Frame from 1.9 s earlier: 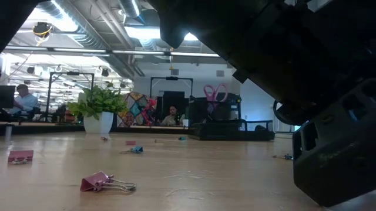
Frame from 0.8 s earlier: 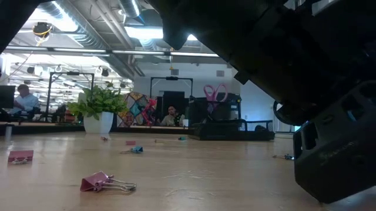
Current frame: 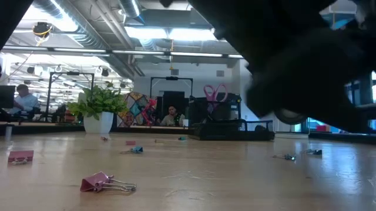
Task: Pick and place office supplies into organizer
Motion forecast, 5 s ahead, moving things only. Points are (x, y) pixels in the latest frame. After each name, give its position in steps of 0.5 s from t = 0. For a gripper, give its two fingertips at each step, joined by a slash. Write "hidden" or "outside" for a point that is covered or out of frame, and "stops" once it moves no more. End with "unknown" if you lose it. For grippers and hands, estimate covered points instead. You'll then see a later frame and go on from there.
green cleaning pad: hidden (332, 67) (282, 70) (243, 76) (242, 97) (245, 114) (250, 124) (251, 130) (250, 132) stops
robot's left gripper: (349, 108)/(359, 121) outside (178, 14)/(179, 9) (162, 29)/(162, 26) (163, 28)/(162, 26) (161, 31)/(160, 30) stops
robot's right gripper: outside (309, 43)/(309, 46) (251, 35)/(251, 37) (246, 65)/(247, 66) (246, 90)/(247, 92) (248, 103)/(249, 104) (251, 116)/(252, 117) (247, 120)/(249, 121) (248, 121)/(250, 122) (244, 119)/(253, 125) (232, 100)/(242, 108)

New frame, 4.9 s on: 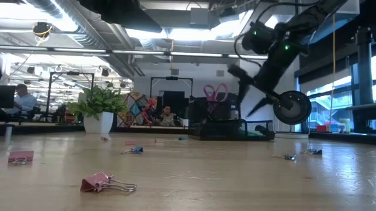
dark blue binder clip: (313, 152) (313, 152) (313, 152) (313, 152) (313, 152) (312, 152) (308, 152) (260, 107) (222, 83) hidden hidden
robot's left gripper: (162, 31)/(160, 29) (161, 32)/(160, 30) (161, 33)/(160, 29) (160, 33)/(160, 29) (160, 33)/(160, 29) (159, 36)/(159, 32) stops
robot's right gripper: (235, 110)/(246, 117) (227, 52)/(234, 63) (243, 42)/(244, 55) (304, 75)/(293, 82) (319, 137)/(302, 135) (320, 160)/(304, 155) (316, 160)/(310, 158) (257, 103)/(255, 102) (219, 78)/(219, 77) (217, 110)/(217, 109) (207, 124)/(207, 123)

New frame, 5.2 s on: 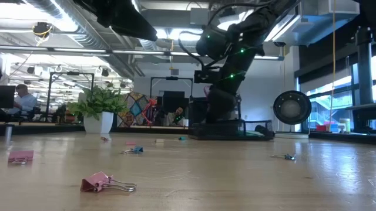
robot's right gripper: (207, 123)/(208, 122) (208, 123)/(209, 122) (208, 124)/(209, 122) (212, 115)/(214, 113) (240, 96)/(244, 100) (266, 87)/(268, 95) (267, 72)/(266, 84) (279, 129)/(278, 131) (288, 145)/(287, 144) (297, 167)/(295, 164) (298, 168)/(296, 166)

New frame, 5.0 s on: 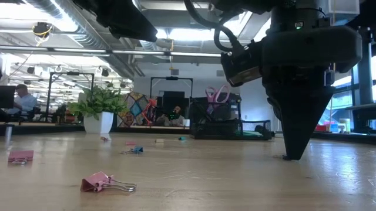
blue binder clip: (285, 157) (288, 157) (248, 98) (226, 100) (213, 102) (212, 110) hidden hidden hidden hidden hidden
robot's right gripper: (298, 168)/(296, 166) (299, 160)/(297, 158) (251, 99)/(250, 98) (222, 97)/(223, 97) (210, 100)/(212, 100) (210, 105)/(212, 105) (214, 124)/(216, 124) stops

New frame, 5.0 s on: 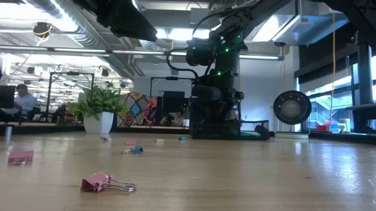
teal binder clip: (182, 138) (182, 138) (182, 138) (182, 138) (182, 138) (182, 138) (182, 138) (183, 138) (185, 132) (194, 109) (202, 110)
robot's right gripper: (213, 125)/(218, 124) (208, 118)/(215, 117) (180, 94)/(188, 96) (178, 95)/(186, 98) (180, 117)/(188, 119) (176, 122)/(183, 123) (177, 142)/(185, 142) (180, 143)/(184, 143) (181, 139)/(184, 139) (194, 109)/(196, 109) (199, 111)/(202, 111)

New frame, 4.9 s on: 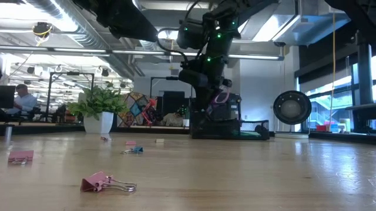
robot's left gripper: (157, 39)/(157, 35) (157, 39)/(157, 35) (157, 39)/(157, 35) (157, 39)/(157, 35) (157, 38)/(156, 33) (124, 47)/(114, 39) (119, 84)/(111, 83) (128, 86)/(119, 87) (129, 85)/(121, 86) (144, 80)/(135, 84) (160, 98)/(150, 102)
robot's right gripper: (199, 111)/(201, 111) (200, 111)/(203, 111) (200, 111)/(204, 111) (193, 110)/(199, 111) (174, 101)/(183, 105) (167, 107)/(176, 111) (231, 114)/(237, 112) (254, 103)/(256, 101) (258, 74)/(262, 74) (271, 68)/(274, 72) (268, 68)/(270, 74)

